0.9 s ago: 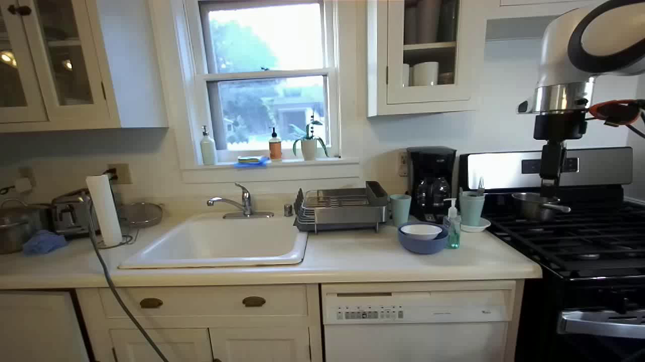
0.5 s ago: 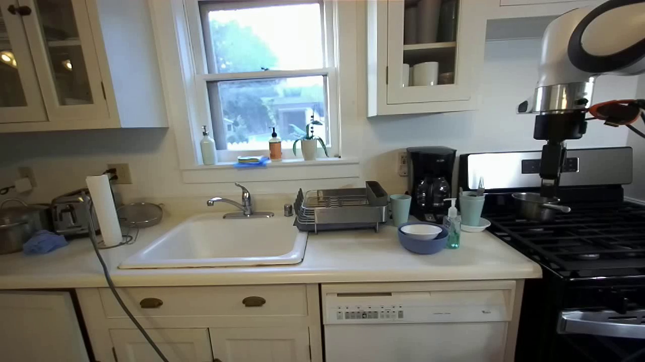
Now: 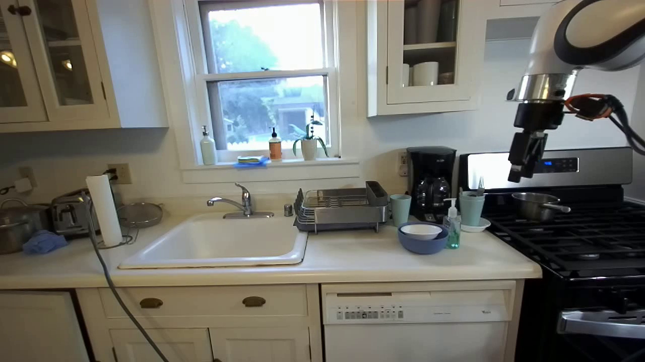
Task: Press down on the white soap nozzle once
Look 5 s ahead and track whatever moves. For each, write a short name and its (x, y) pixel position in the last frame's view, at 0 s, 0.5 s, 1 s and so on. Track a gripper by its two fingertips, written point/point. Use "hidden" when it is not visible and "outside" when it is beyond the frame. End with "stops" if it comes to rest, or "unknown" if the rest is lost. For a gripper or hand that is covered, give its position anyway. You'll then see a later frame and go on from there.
gripper: (525, 177)/(512, 181) (485, 169)/(463, 170) (468, 174)/(454, 173) (460, 177)/(460, 177) (460, 181)/(460, 181) (461, 183)/(460, 183) (457, 187)/(457, 187) (456, 191)/(456, 191) (455, 196)/(455, 196) stops

